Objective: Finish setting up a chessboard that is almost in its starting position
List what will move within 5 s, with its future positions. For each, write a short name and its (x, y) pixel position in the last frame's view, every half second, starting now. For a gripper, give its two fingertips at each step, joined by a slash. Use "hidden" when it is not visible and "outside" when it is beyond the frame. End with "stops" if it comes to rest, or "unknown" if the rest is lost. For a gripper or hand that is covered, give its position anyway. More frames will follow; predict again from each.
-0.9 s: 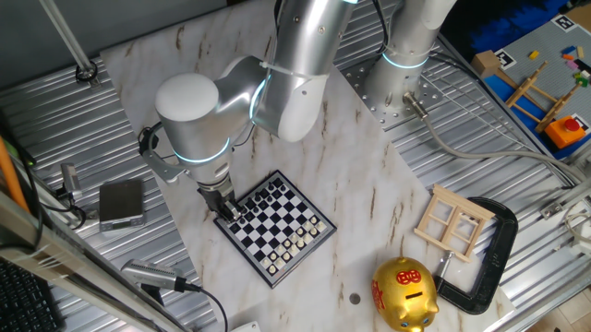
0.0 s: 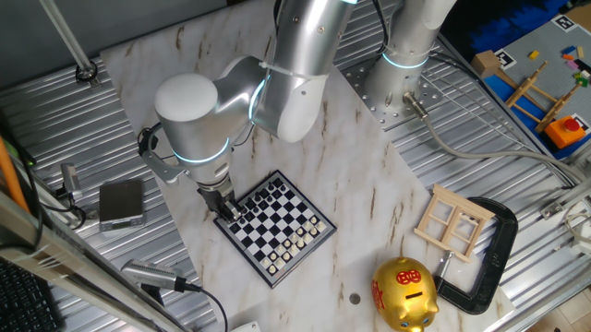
gripper: (228, 222)/(227, 220) (229, 222)/(227, 220) (230, 224)/(225, 219) (230, 221)/(225, 216) (223, 202)/(220, 200) (220, 192)/(220, 192) (219, 188)/(219, 188) (211, 168)/(211, 168) (206, 162)/(206, 162) (207, 162)/(207, 162) (203, 146)/(203, 146)

